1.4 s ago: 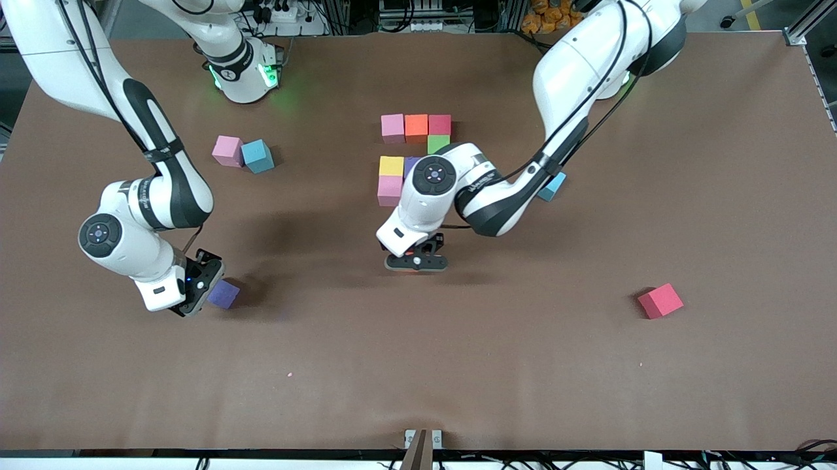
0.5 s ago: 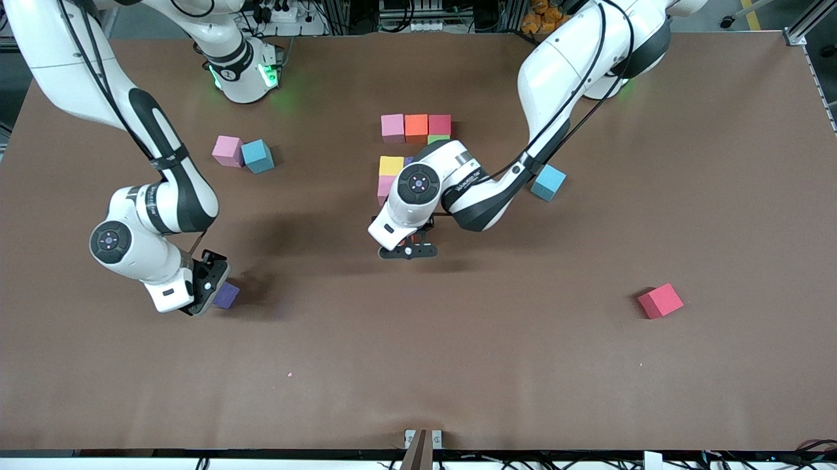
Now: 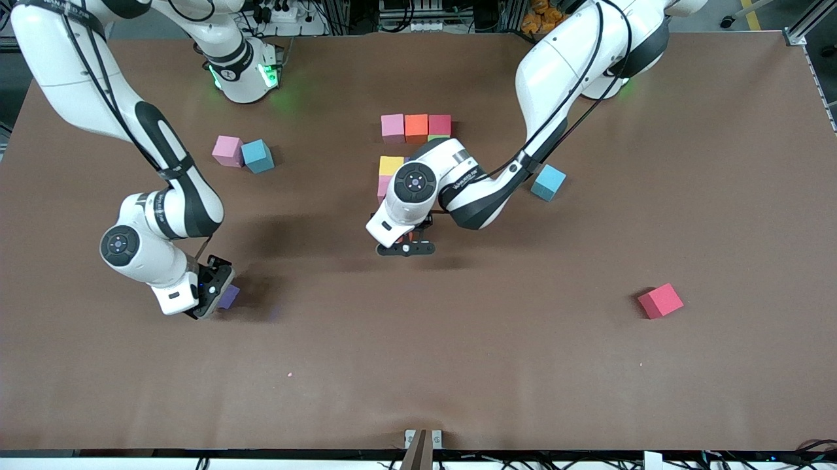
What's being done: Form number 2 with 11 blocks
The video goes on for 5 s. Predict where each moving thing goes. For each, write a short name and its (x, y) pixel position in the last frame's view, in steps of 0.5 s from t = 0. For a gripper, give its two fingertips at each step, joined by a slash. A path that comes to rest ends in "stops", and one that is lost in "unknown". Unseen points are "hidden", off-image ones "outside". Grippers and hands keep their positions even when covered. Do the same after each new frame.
orange block: (407, 232) (403, 230) (399, 227) (396, 224) (393, 222) (392, 219) stops
purple block: (225, 295) (218, 296) (211, 296) (211, 294) (212, 291) stops
robot's left gripper: (388, 228)/(408, 228) (386, 224)/(406, 224) (384, 222)/(404, 222) (383, 219)/(403, 220) (382, 218)/(402, 219) (380, 217)/(400, 217) stops
robot's right gripper: (208, 310)/(228, 279) (214, 308)/(226, 289) (201, 307)/(214, 288) (201, 301)/(213, 281) (205, 300)/(216, 280) (202, 300)/(214, 280) stops

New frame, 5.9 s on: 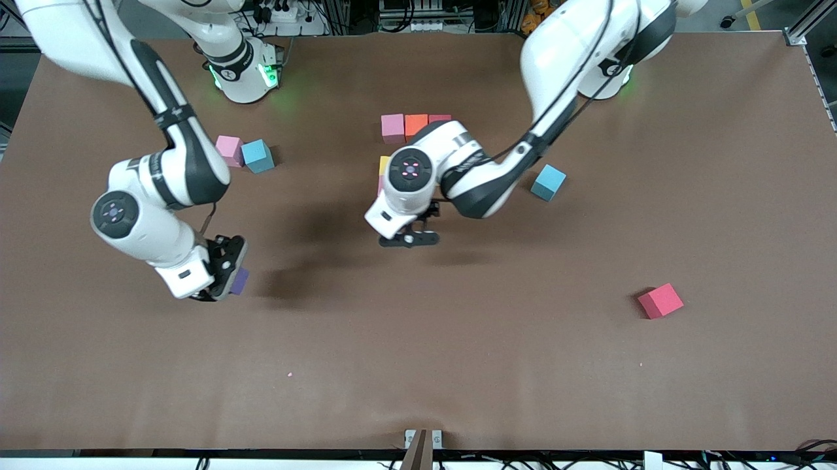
purple block: (235, 281) (304, 266) (380, 233) (394, 230) (407, 226) (418, 223) (415, 220) stops
robot's left gripper: (387, 218)/(424, 216) (471, 239)/(510, 229) (544, 246)/(583, 234) (612, 252)/(649, 239) (653, 261)/(689, 247) (685, 276)/(722, 260) (677, 302)/(708, 280) (660, 314)/(689, 290) (656, 317)/(684, 294) stops
robot's right gripper: (227, 291)/(236, 270) (299, 279)/(305, 257) (383, 245)/(385, 225) (414, 243)/(415, 225) (430, 235)/(429, 218) (421, 234)/(420, 217) (418, 232)/(418, 215) (417, 229)/(417, 212) (415, 228)/(414, 211) (414, 228)/(414, 210) (414, 232)/(413, 204)

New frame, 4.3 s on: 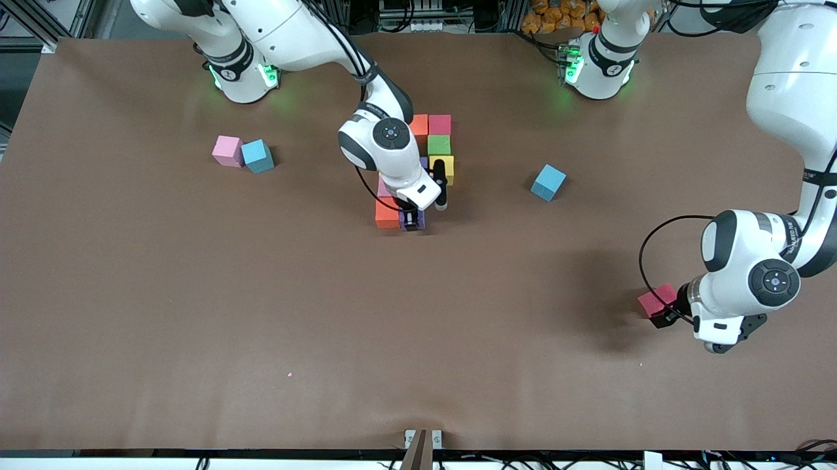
red block: (660, 302) (660, 302) (660, 302) (660, 302) (660, 302) (660, 302) (655, 302) (629, 302) (587, 294) (536, 277) (492, 259)
robot's left gripper: (658, 318)/(686, 296) (653, 315)/(683, 295) (652, 312)/(684, 295) (651, 309)/(683, 293) (652, 308)/(683, 292) (651, 307)/(680, 292) (654, 306)/(674, 296) (640, 309)/(660, 299) (583, 303)/(600, 288) (528, 287)/(540, 268) (489, 267)/(495, 245)
robot's right gripper: (414, 228)/(414, 210) (414, 230)/(413, 207) (417, 232)/(416, 202) (399, 223)/(401, 190) (261, 238)/(284, 200) (124, 246)/(169, 212) (62, 217)/(122, 199) (26, 206)/(85, 196) (36, 206)/(93, 196) (51, 208)/(106, 197) (43, 210)/(98, 200)

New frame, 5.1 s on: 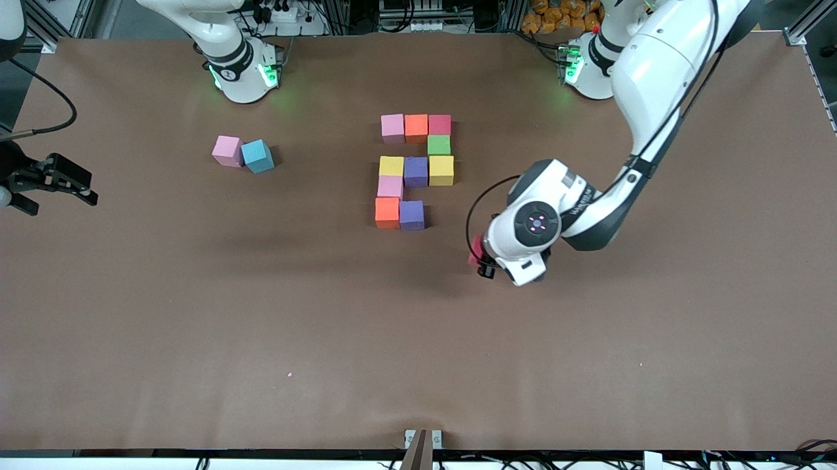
red block: (483, 255) (463, 232) (453, 219) (446, 215) (442, 215) stops
robot's left gripper: (482, 262)/(487, 240) (461, 240)/(461, 218) (454, 226)/(451, 204) (446, 223)/(445, 202) (443, 224)/(442, 203) (440, 223)/(440, 202) (438, 223)/(438, 201) (438, 227)/(437, 197) (438, 233)/(438, 200) (439, 239)/(438, 205) (467, 254)/(471, 217)
robot's right gripper: (40, 210)/(95, 201) (46, 211)/(100, 203) (52, 211)/(105, 202) (11, 190)/(68, 185) (16, 192)/(73, 186) stops

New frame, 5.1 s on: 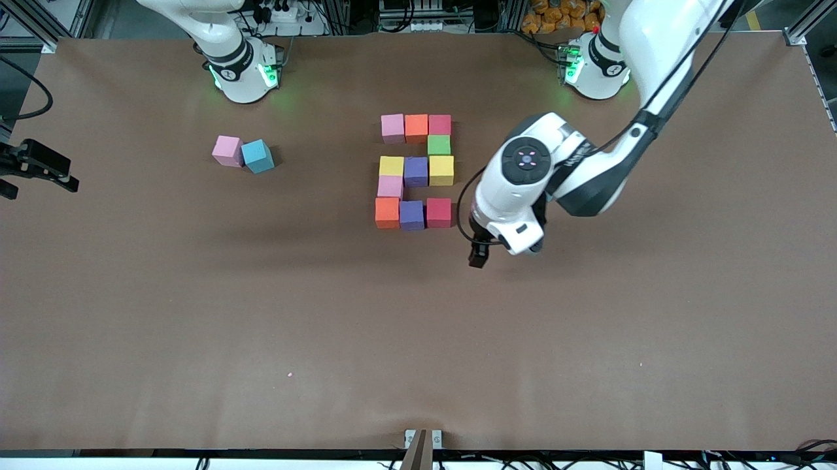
robot's left gripper: (474, 259)/(479, 222) (527, 281)/(543, 244) (579, 290)/(603, 257) (618, 280)/(654, 254) (638, 274)/(684, 258) (693, 239)/(748, 236) (720, 192)/(779, 189) (730, 183)/(789, 179) (725, 180)/(784, 179) (724, 175)/(783, 174) (725, 173)/(785, 172)

